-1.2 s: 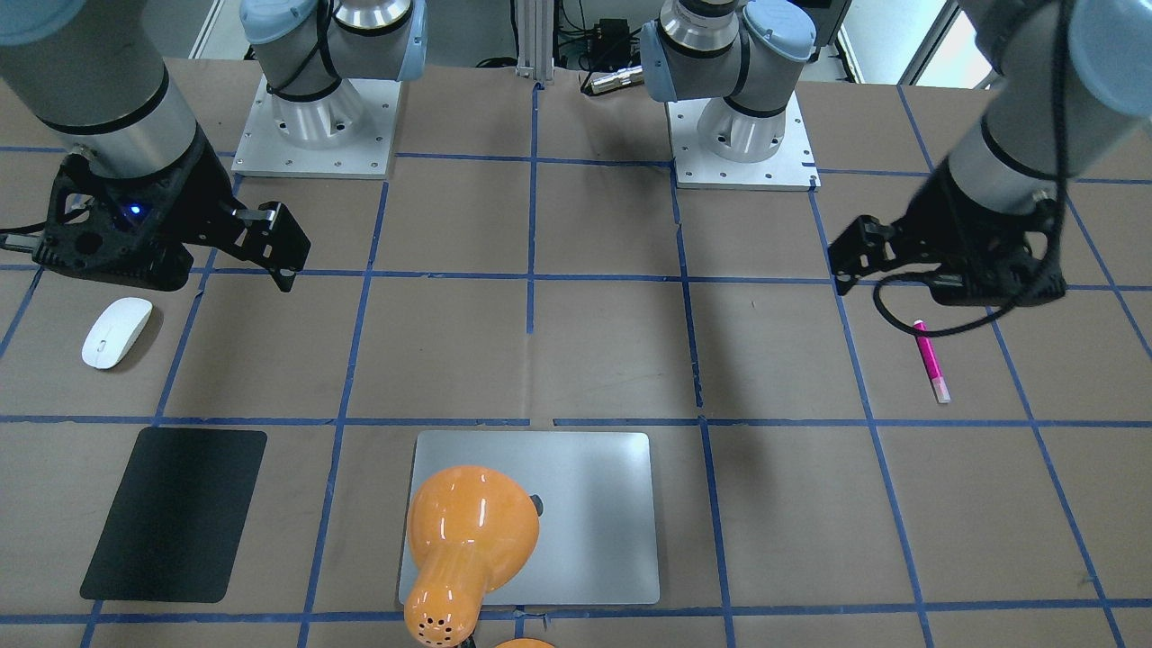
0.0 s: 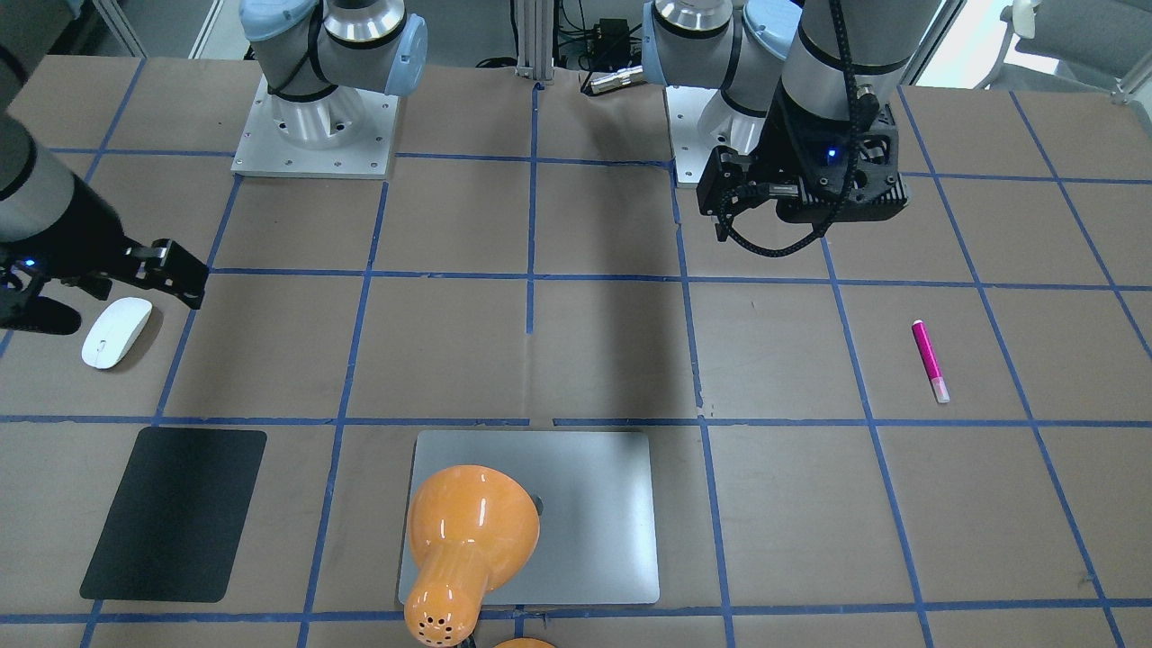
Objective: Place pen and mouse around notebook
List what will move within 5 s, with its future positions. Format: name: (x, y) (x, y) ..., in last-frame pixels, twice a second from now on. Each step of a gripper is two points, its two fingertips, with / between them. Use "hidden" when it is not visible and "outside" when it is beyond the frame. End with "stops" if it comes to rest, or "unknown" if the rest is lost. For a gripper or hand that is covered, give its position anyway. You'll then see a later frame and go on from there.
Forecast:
white computer mouse: (117, 333) (117, 333) (117, 333) (117, 333) (117, 333) (116, 333) (97, 345) (118, 401) (142, 460) (163, 510) (166, 512)
pink pen: (931, 362) (931, 362) (931, 362) (931, 362) (931, 362) (931, 362) (929, 363) (826, 356) (715, 347) (614, 340) (566, 340)
robot's left gripper: (812, 231)/(724, 234) (916, 238)/(831, 241) (1011, 296)/(943, 291) (969, 346)/(909, 339) (953, 356)/(900, 348) (928, 356)/(917, 354) (930, 355)/(919, 354) (867, 351)/(857, 353) (738, 346)/(730, 353) (600, 334)/(596, 343) (538, 340)/(536, 349)
robot's right gripper: (198, 300)/(113, 292) (122, 322)/(50, 317) (146, 322)/(83, 313) (154, 323)/(92, 313) (152, 332)/(90, 324) (146, 339)/(95, 332) (124, 349)/(81, 342) (147, 449)/(98, 444) (178, 507)/(129, 504) (193, 512)/(145, 509) (198, 516)/(123, 514)

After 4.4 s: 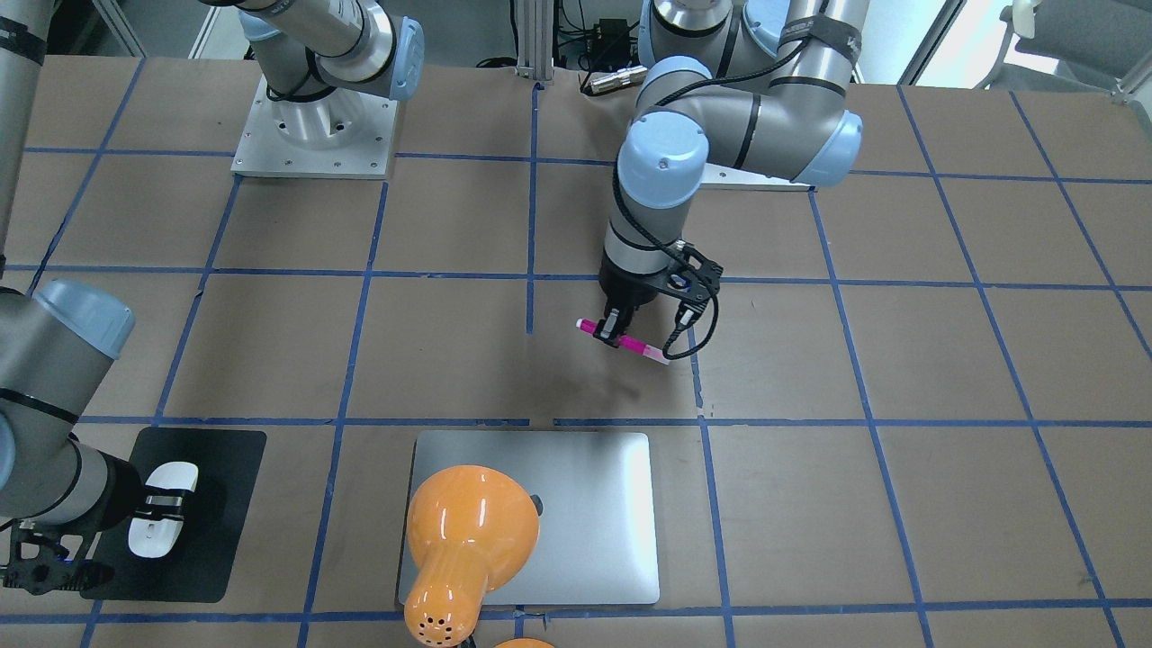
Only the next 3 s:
pink pen: (623, 340) (574, 340) (529, 340) stops
robot's left gripper: (620, 335)/(615, 344) (542, 339)/(539, 348) (522, 336)/(520, 345) (528, 327)/(520, 358) (563, 302)/(525, 348) (706, 244)/(632, 262) (780, 209)/(700, 218)
robot's right gripper: (192, 512)/(144, 510) (201, 515)/(128, 512) (196, 487)/(108, 488) (268, 359)/(170, 362) (289, 268)/(187, 268) (303, 266)/(207, 262) (303, 270)/(207, 265)

